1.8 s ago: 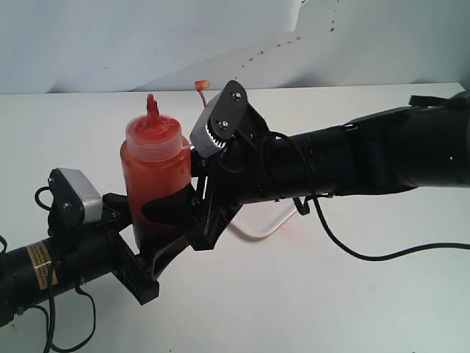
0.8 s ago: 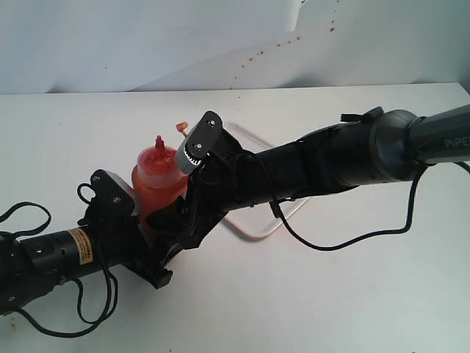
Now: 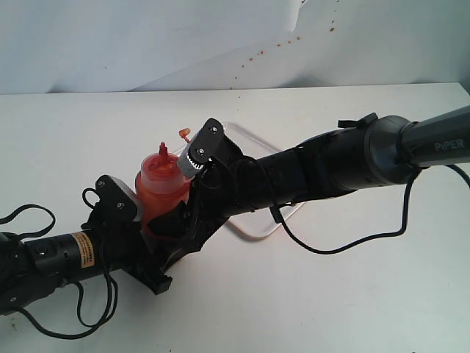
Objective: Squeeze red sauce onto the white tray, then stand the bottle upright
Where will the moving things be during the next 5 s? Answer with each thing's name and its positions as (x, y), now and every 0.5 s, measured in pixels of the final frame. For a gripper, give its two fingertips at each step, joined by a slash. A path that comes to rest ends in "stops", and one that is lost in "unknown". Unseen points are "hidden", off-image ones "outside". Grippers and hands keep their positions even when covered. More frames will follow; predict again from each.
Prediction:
red sauce squeeze bottle: (163, 206) (163, 206) (162, 205) (162, 204) (159, 204) (160, 210) (157, 215) (154, 220) (152, 224) (152, 227) (152, 229)
robot's left gripper: (170, 220)/(196, 248) (169, 218)/(194, 247) (163, 211)/(191, 239) (162, 210)/(192, 239) (158, 216)/(197, 256) (153, 224)/(191, 265) (146, 229)/(185, 271) (119, 211)/(165, 258) (79, 167)/(140, 208) (72, 159)/(135, 205) (72, 159)/(135, 205)
robot's right gripper: (148, 230)/(169, 197) (149, 230)/(169, 197) (147, 226)/(168, 194) (145, 226)/(167, 194) (139, 227)/(161, 197) (144, 235)/(167, 206) (144, 241)/(165, 210) (136, 251)/(155, 217) (144, 244)/(163, 210) (147, 251)/(162, 214) (147, 251)/(162, 214)

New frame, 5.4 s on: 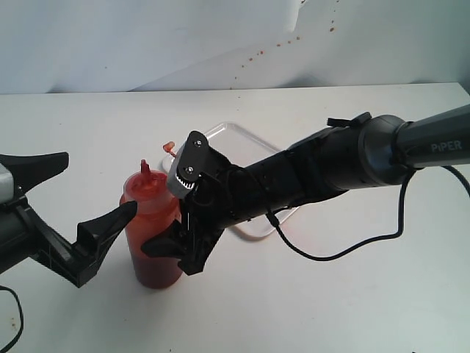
robot's right gripper: (147, 250)/(162, 213) (140, 247)/(162, 203) (139, 246)/(162, 204) (139, 246)/(164, 207) (143, 254)/(169, 217) (154, 252)/(180, 219) (174, 236)/(194, 212) (202, 257)/(210, 231) (212, 274)/(216, 259) (217, 258)/(217, 258) (212, 210)/(212, 210)

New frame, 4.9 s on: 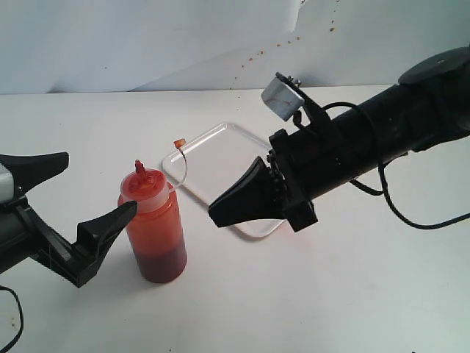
robot's left gripper: (72, 159)/(135, 205) (72, 159)/(135, 205) (72, 159)/(135, 205) (69, 147)/(134, 194) outside outside stops
robot's right gripper: (212, 218)/(212, 218) (218, 203)/(218, 203) (249, 177)/(249, 177) (410, 186)/(410, 186) outside stops

